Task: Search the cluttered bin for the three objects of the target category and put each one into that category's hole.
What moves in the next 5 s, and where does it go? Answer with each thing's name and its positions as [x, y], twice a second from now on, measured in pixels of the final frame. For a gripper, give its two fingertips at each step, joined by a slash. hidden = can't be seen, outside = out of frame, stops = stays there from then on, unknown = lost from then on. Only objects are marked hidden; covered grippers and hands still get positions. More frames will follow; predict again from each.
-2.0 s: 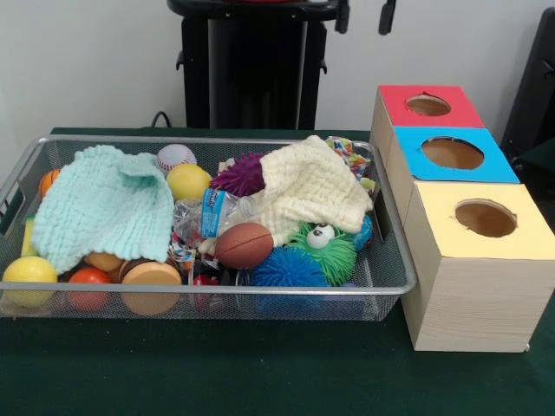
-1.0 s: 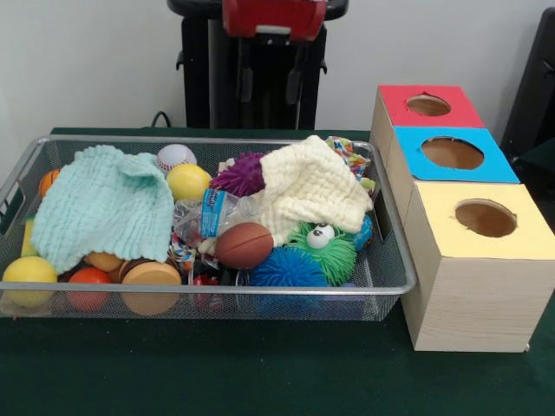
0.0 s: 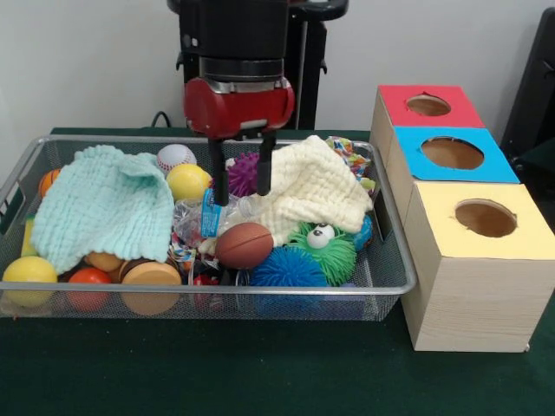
gripper: [254, 195]/[225, 204] [295, 199]/[275, 211] [290, 184]/[271, 198] [247, 177]/[231, 193] [231, 183]/[219, 199] [228, 191]/[218, 208] [226, 193]/[217, 210] [229, 192]/[220, 209] [226, 198]/[219, 215] [227, 205]/[221, 223] [226, 204]/[220, 222]

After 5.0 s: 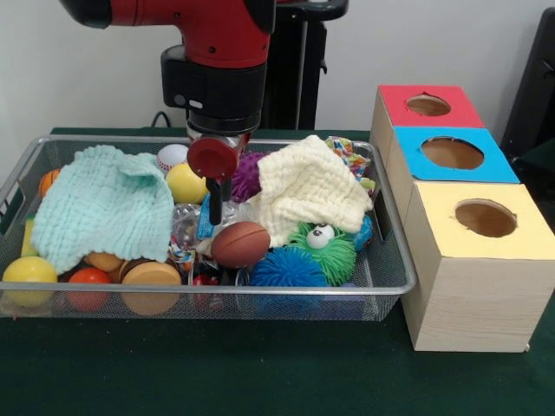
crushed clear plastic bottle: [210, 221] [210, 218] [210, 213] [211, 206] [213, 203] [217, 212] [218, 214] [213, 189] [206, 146] [228, 112] [294, 91]
gripper: [226, 204]/[220, 222] [227, 201]/[221, 219] [232, 195]/[226, 214] [236, 187]/[229, 206] [240, 183]/[234, 202] [246, 205]/[241, 222] [247, 210]/[243, 225] [244, 199]/[238, 214] [235, 148]/[224, 163] [246, 117]/[232, 133] [314, 90]/[300, 108]

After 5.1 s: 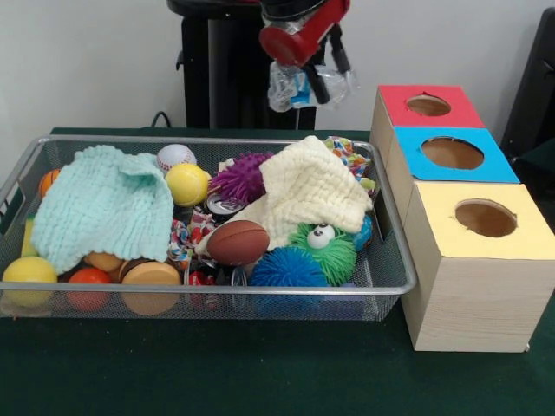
crushed clear plastic bottle: [310, 87] [384, 84] [408, 83] [421, 87] [448, 104] [476, 99] [480, 96] [478, 95] [479, 91] [483, 87] [485, 87]
gripper: [352, 78]/[340, 96] [421, 73]/[409, 92] [437, 66]/[426, 87] [450, 75]/[440, 96] [479, 90]/[470, 110] [505, 80]/[497, 100] [506, 78]/[499, 98] [501, 78]/[494, 98] [507, 70]/[500, 89] [511, 66]/[504, 85] [512, 65]/[506, 84]

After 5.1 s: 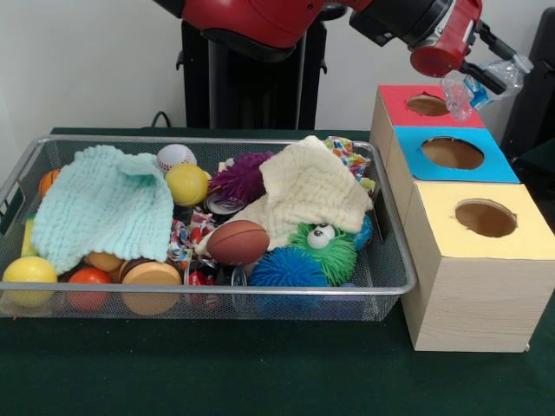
crushed clear plastic bottle: [485, 87] [489, 87] [490, 88] [483, 96] [479, 101] [478, 114] [478, 129] [471, 129] [460, 135] [452, 147] hidden
gripper: [512, 65]/[506, 84] [517, 65]/[511, 83] [517, 66]/[512, 84] [509, 75]/[504, 93] [507, 81]/[502, 99] [501, 90]/[495, 108] [497, 93]/[488, 118] [486, 102]/[478, 125] [471, 104]/[463, 127] [452, 112]/[444, 135] [443, 116]/[435, 139]

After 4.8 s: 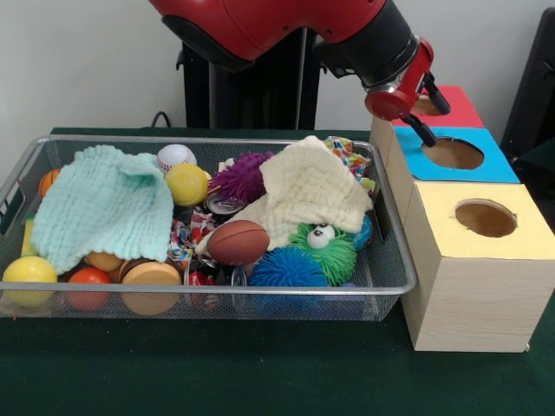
gripper: [445, 117]/[437, 140] [437, 113]/[429, 136] [422, 111]/[414, 135] [394, 127]/[384, 149] [359, 139]/[347, 158] [322, 147]/[311, 163] [283, 166]/[276, 178] [237, 172]/[229, 182] [219, 167]/[197, 179] [265, 151]/[241, 168] [300, 145]/[278, 163]

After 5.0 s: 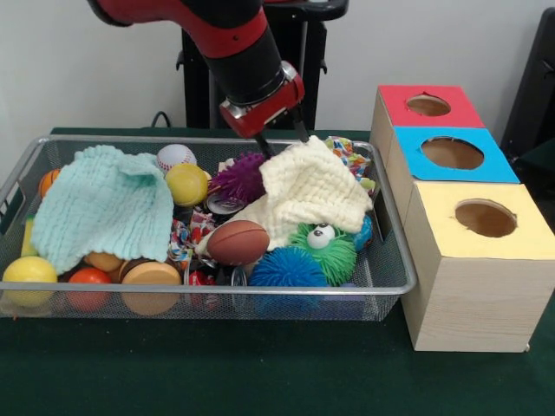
cream cloth: [304, 192] [304, 200] [304, 201] [305, 200] [301, 188] [274, 175] [218, 164] [180, 147] [177, 151] [202, 163] [174, 170]
gripper: [300, 145]/[278, 163] [312, 181]/[289, 196] [313, 191]/[308, 194] [312, 184]/[312, 184] [309, 145]/[308, 145] [269, 125]/[269, 125] [214, 111]/[214, 111] [173, 91]/[173, 91] [169, 92]/[169, 93] [190, 99]/[190, 99] [162, 105]/[162, 105]

